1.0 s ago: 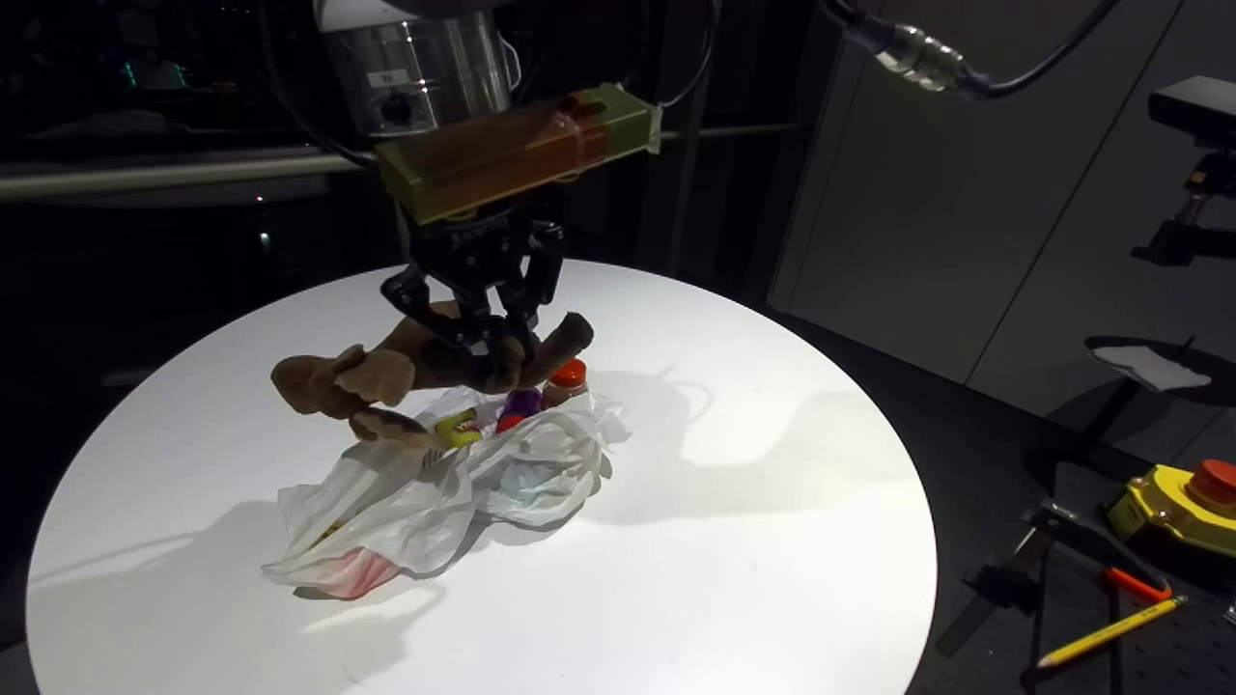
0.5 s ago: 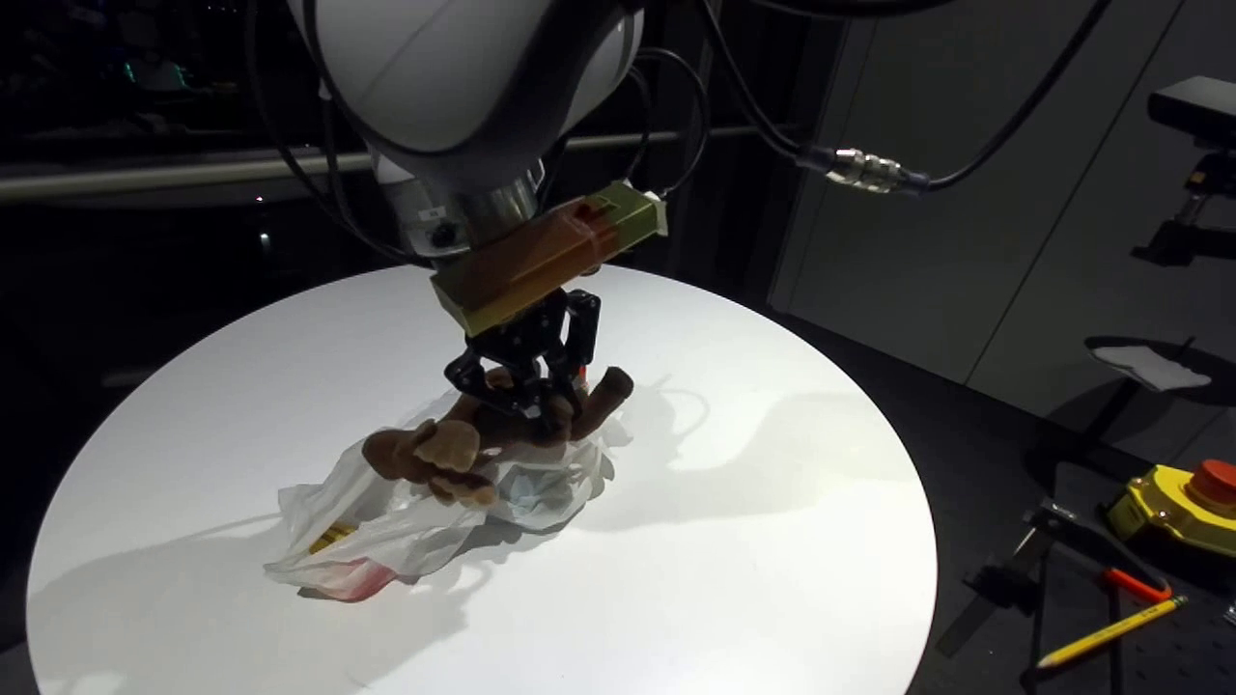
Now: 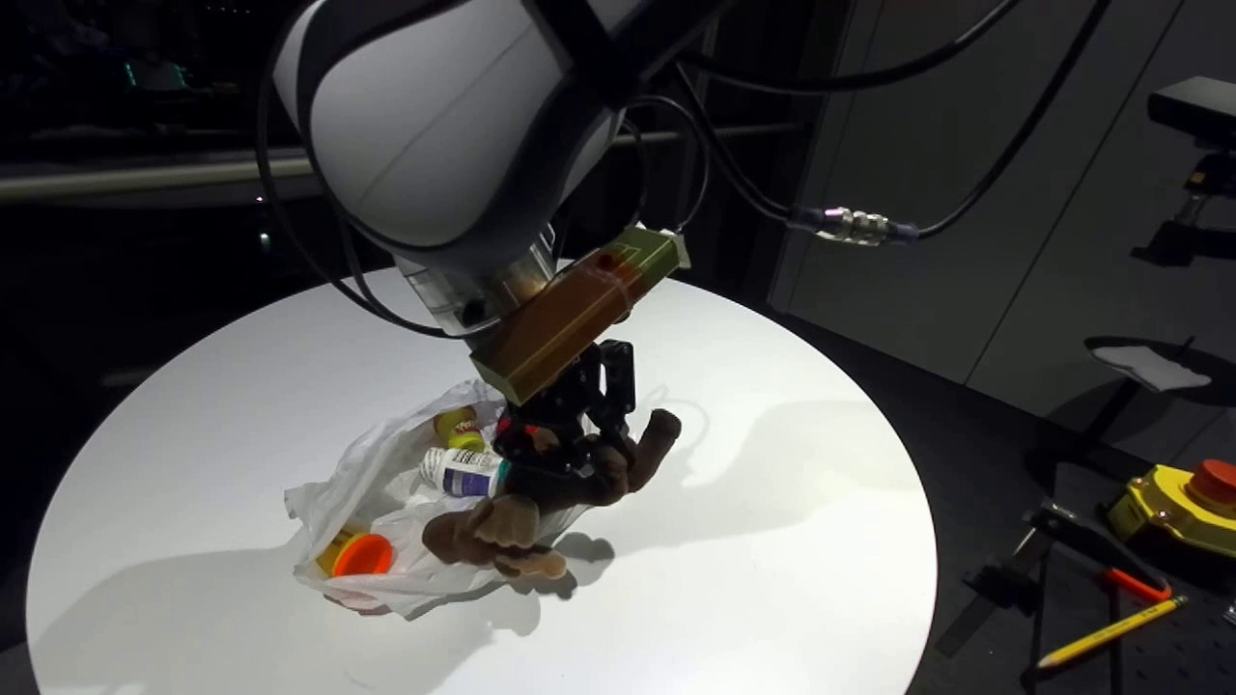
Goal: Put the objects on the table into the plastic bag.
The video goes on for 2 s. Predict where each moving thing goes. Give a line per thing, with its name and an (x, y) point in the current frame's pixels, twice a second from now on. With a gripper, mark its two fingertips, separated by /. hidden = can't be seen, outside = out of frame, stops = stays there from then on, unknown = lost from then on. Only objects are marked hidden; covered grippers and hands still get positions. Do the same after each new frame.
brown plush moose: (548, 496) (488, 471) (457, 447) stops
gripper: (627, 460)/(610, 478) (554, 435)/(536, 451) (534, 426)/(518, 442) (537, 418)/(498, 455) (601, 246)/(520, 288)

